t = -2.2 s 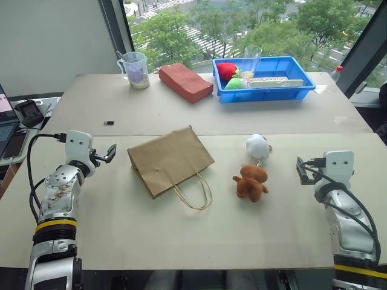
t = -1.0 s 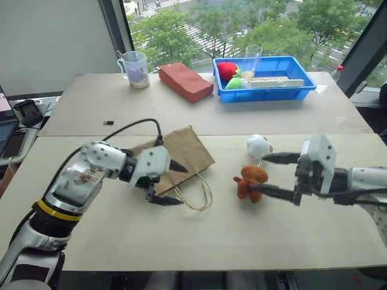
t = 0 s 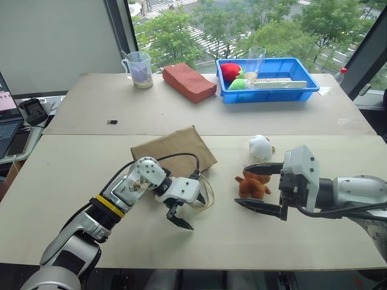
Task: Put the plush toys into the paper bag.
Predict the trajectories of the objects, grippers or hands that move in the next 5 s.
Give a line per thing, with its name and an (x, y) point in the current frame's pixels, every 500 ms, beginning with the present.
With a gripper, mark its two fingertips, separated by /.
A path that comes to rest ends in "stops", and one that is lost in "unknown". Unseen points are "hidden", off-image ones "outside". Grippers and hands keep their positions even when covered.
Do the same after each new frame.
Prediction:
brown paper bag: (172, 161) (172, 161) (172, 161) (172, 158) (170, 153) (166, 148) (171, 152) (177, 163) (175, 166) (170, 153) (164, 136)
left gripper: (193, 230)/(205, 204) (193, 232)/(206, 206) (193, 234)/(207, 207) (198, 212)/(202, 199) (201, 178)/(199, 174) (206, 140)/(205, 136) (215, 167)/(213, 164) (223, 169)/(222, 166) (223, 160)/(222, 157) (201, 108)/(199, 105) (174, 45)/(171, 42)
right gripper: (234, 200)/(244, 169) (234, 197)/(244, 166) (234, 193)/(245, 163) (236, 191)/(247, 161) (237, 183)/(249, 156) (229, 164)/(241, 149) (239, 165)/(241, 163) (225, 174)/(227, 172) (197, 175)/(200, 173) (189, 172)/(192, 170) (186, 169)/(189, 166)

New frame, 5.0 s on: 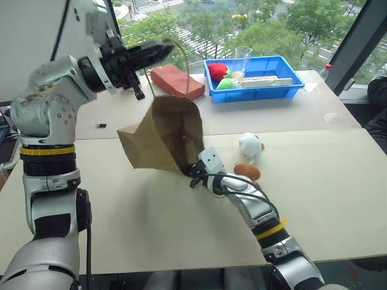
brown paper bag: (164, 136) (163, 137) (162, 147) (163, 145) (164, 145) (164, 145) (163, 146) (163, 150) stops
brown plush bear: (248, 182) (248, 182) (248, 182) (247, 182) (240, 172) (227, 145) (186, 150) (175, 153) stops
white plush duck: (253, 146) (253, 146) (253, 146) (253, 146) (253, 146) (253, 146) (253, 146) (253, 146) hidden (250, 144) (226, 148)
left gripper: (174, 45)/(171, 42) (173, 57)/(170, 54) (188, 111)/(186, 108) (190, 115)/(189, 113) (191, 118)/(189, 115) (191, 118)/(189, 115) (197, 119)/(195, 116) (200, 119)/(198, 116) (199, 118)/(197, 115) stops
right gripper: (186, 169)/(189, 166) (186, 163)/(188, 161) (198, 158)/(206, 150) (228, 170)/(245, 154) (239, 173)/(253, 162) (230, 144)/(234, 141) (190, 149)/(196, 144) (180, 149)/(195, 136) (219, 145)/(237, 134) (240, 149)/(255, 139) (224, 151)/(229, 147)

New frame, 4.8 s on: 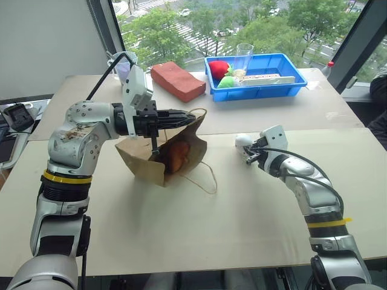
brown paper bag: (163, 152) (163, 152) (161, 150) (162, 152) (163, 153) (163, 153) (177, 149) (191, 146) (183, 148) stops
brown plush bear: (176, 155) (176, 155) (174, 155) (176, 156) (177, 156) (177, 156) (178, 155) hidden hidden hidden (190, 152)
white plush duck: (246, 145) (195, 152) (165, 147) (165, 158) (164, 167) (164, 167) (176, 159) (183, 153) (171, 159) stops
left gripper: (196, 118)/(194, 115) (197, 118)/(195, 116) (201, 116)/(199, 114) (201, 116)/(199, 114) (201, 117)/(199, 114) (201, 117)/(199, 114) (203, 101)/(201, 98) (204, 87)/(202, 84) (196, 105)/(191, 97) (183, 114)/(171, 92) (158, 136)/(147, 113)
right gripper: (243, 148)/(248, 144) (197, 156)/(201, 152) (163, 149)/(169, 146) (174, 157)/(185, 146) (194, 172)/(207, 153) (199, 185)/(206, 175) (207, 160)/(209, 158) (206, 135)/(208, 132) (192, 146)/(199, 138) (186, 141)/(201, 118) (192, 134)/(205, 103)

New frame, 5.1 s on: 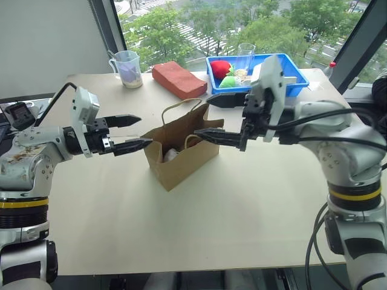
brown paper bag: (182, 147) (186, 149) (187, 151) (188, 151) (188, 151) (188, 151) (189, 152) (191, 151) (200, 155) (209, 167) (211, 169)
left gripper: (153, 141)/(141, 119) (162, 167)/(155, 143) (166, 170)/(158, 146) (169, 170)/(159, 146) (169, 171)/(159, 147) (169, 173)/(159, 149) (176, 173)/(165, 149) (179, 166)/(170, 151) (178, 159)/(174, 156) (182, 171)/(177, 159) (182, 179)/(177, 155)
right gripper: (193, 132)/(206, 101) (217, 185)/(218, 153) (209, 179)/(211, 145) (203, 154)/(207, 119) (206, 155)/(213, 132) (213, 198)/(215, 195) (181, 172)/(183, 170) (202, 156)/(204, 154) (253, 150)/(255, 134) (254, 151)/(257, 116) (252, 153)/(254, 120)

